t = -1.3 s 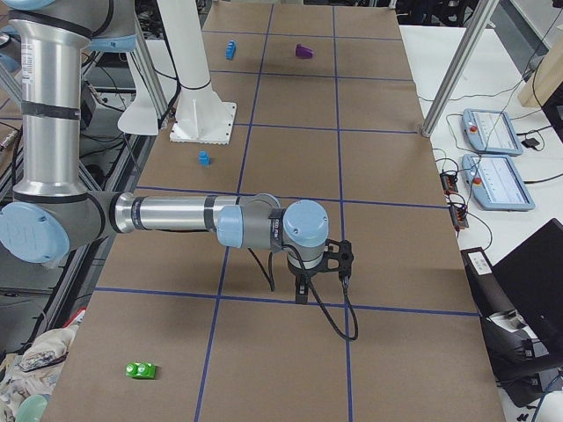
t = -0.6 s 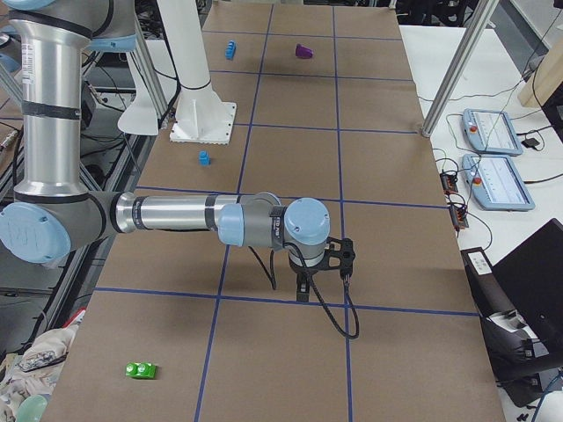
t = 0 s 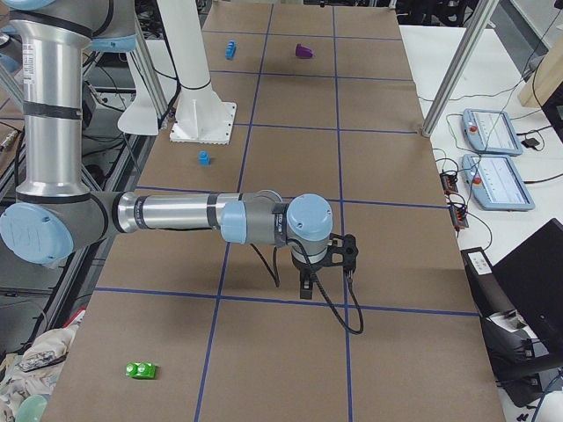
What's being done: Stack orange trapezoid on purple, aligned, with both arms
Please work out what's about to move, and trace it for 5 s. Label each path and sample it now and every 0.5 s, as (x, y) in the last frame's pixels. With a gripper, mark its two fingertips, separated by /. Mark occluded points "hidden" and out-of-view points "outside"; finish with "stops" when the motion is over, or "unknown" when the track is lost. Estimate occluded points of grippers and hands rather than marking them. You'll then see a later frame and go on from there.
purple trapezoid block: (304, 52) (304, 52) (304, 52) (304, 52) (308, 52) (313, 52) (319, 60) (329, 89) (328, 116) (327, 124) (327, 125)
robot's left gripper: (324, 6)/(320, 14) (317, 27)/(317, 35) (305, 42)/(305, 51) (300, 47)/(299, 55) (298, 51)/(298, 56) (299, 51)/(299, 54) (315, 59)/(314, 62) (324, 89)/(322, 93) (321, 118)/(319, 122) (322, 124)/(319, 129) (322, 124)/(319, 129)
robot's right gripper: (311, 257)/(309, 289) (313, 255)/(312, 288) (313, 255)/(311, 287) (313, 251)/(311, 283) (313, 249)/(311, 282) (315, 247)/(313, 280) (315, 245)/(315, 277) (315, 238)/(316, 269) stops

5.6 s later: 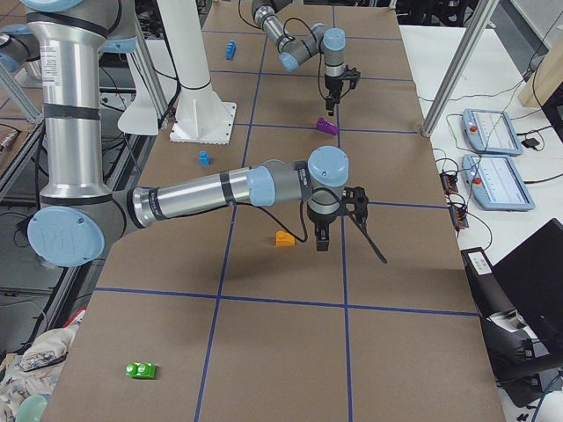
orange trapezoid block: (285, 239) (285, 239) (285, 239) (285, 239) (285, 234) (286, 230) (293, 215) (312, 169) (325, 130) (328, 116) (328, 115)
robot's left gripper: (336, 106)/(330, 118) (342, 76)/(338, 88) (341, 68)/(338, 80) (340, 68)/(337, 80) (340, 68)/(337, 80) (339, 69)/(336, 81) (341, 65)/(338, 77) (348, 45)/(343, 56) (346, 23)/(340, 34) (345, 16)/(338, 26) (345, 15)/(338, 26)
robot's right gripper: (318, 218)/(320, 246) (307, 204)/(308, 230) (290, 213)/(291, 235) (282, 223)/(285, 245) (283, 227)/(286, 247) (281, 237)/(281, 245) (288, 214)/(289, 222) (318, 163)/(318, 171) (323, 121)/(322, 127) (326, 112)/(324, 116) (324, 114)/(320, 119)

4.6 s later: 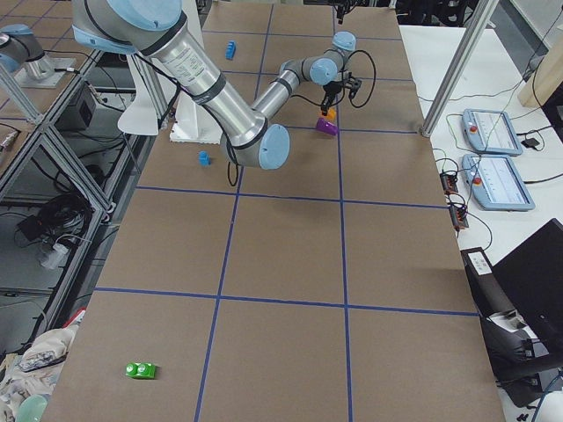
robot's left gripper: (345, 15)/(338, 26) (345, 15)/(338, 26) (344, 15)/(338, 26) (344, 15)/(337, 26) (343, 16)/(337, 26) (343, 16)/(337, 26) (343, 16)/(336, 27) (344, 13)/(337, 24) outside/(333, 7) outside outside
robot's right gripper: (327, 112)/(324, 117) (323, 115)/(320, 119) (325, 115)/(321, 119) (325, 116)/(322, 120) (323, 119)/(320, 123) (322, 120)/(319, 125) (324, 114)/(319, 123) (333, 96)/(325, 110) (342, 98)/(338, 114) (349, 165)/(354, 187) (323, 234)/(327, 262)

